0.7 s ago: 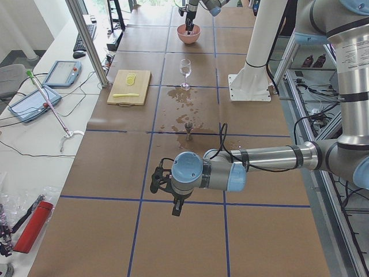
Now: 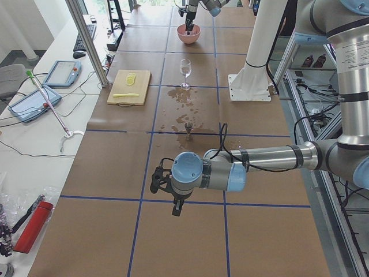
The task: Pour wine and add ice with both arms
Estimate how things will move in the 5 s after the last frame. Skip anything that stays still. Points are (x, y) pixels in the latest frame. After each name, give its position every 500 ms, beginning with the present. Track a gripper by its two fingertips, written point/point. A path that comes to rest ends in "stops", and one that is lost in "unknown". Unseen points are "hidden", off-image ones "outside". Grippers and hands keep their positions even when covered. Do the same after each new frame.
clear ice cube: (189, 34) (185, 32) (182, 29) (179, 27) (179, 35) (180, 44) (184, 54) (187, 63) (186, 67) (186, 71) (186, 73)
robot's right gripper: (188, 36)/(187, 32) (188, 35)/(187, 33) (186, 32)/(185, 30) (180, 27)/(179, 26) (177, 33)/(176, 32) (180, 46)/(180, 45) (184, 59)/(184, 57) (186, 62)/(186, 60) (186, 63)/(186, 59) (186, 62)/(185, 55) (176, 48)/(175, 41)

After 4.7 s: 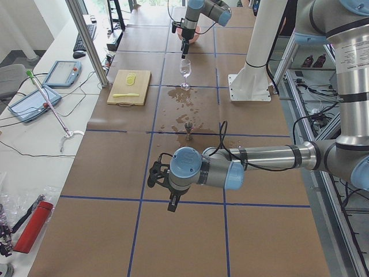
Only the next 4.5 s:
robot's right gripper: (182, 58)/(182, 51) (172, 40)/(171, 33) (172, 25)/(169, 19) (183, 10)/(180, 5) (194, 5)/(192, 0) (197, 5)/(196, 0) (196, 6)/(195, 2) (194, 7)/(193, 3) stops

